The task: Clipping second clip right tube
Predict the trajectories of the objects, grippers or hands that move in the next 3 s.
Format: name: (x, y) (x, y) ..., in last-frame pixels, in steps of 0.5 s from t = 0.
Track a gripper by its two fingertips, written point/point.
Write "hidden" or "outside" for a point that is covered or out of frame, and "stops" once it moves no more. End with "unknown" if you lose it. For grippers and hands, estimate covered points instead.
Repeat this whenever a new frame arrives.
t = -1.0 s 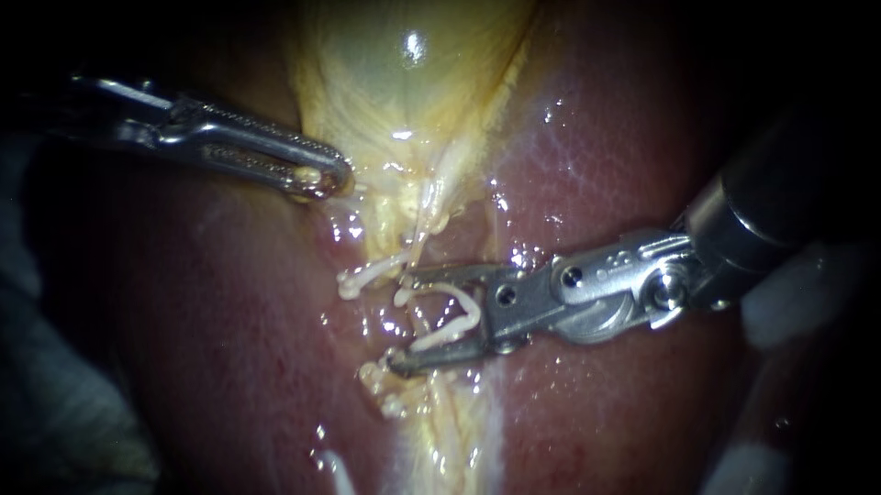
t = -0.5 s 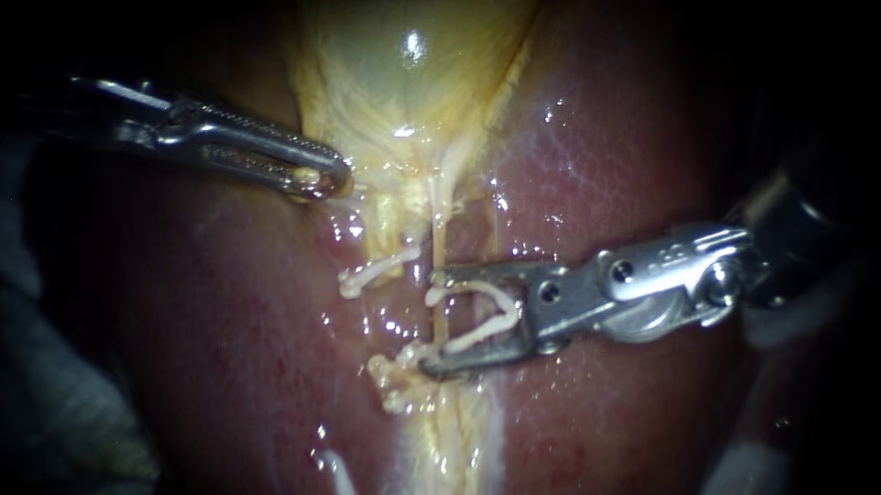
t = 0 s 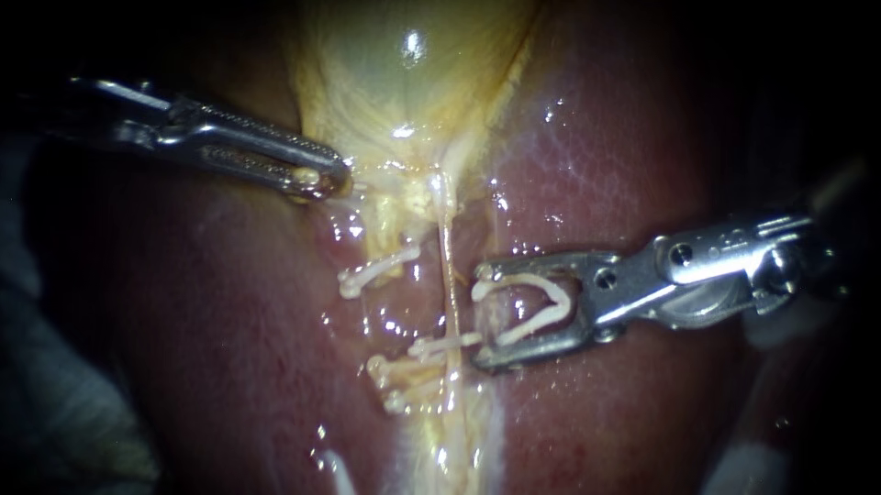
white surgical clip: (523, 309) (522, 302) (492, 314) (462, 325) (437, 334) stops
right gripper: (480, 271)/(476, 360) (485, 269)/(475, 348) (453, 286)/(443, 356) (422, 302)/(411, 364) (395, 318)/(385, 370) (386, 336)/(380, 371) (383, 346)/(381, 367)

